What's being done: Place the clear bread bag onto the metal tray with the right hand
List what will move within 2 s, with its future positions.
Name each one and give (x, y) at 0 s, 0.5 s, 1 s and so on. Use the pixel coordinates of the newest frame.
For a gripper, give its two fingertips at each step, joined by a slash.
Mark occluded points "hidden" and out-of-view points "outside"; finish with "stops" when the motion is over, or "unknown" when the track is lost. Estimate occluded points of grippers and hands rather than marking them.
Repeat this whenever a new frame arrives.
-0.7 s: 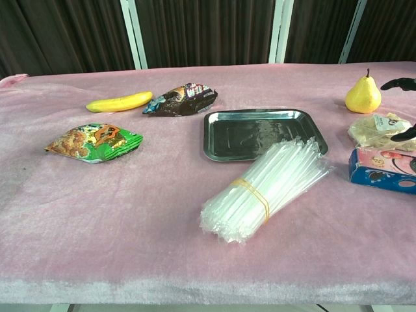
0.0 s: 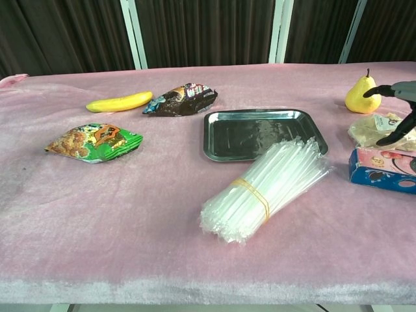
clear bread bag: (384, 133) (384, 133) (370, 92) (279, 120) (262, 131)
right gripper: (363, 96)/(376, 144) (348, 125)/(359, 149) (356, 64)/(352, 77) (292, 12)/(287, 69) (385, 69)/(388, 122)

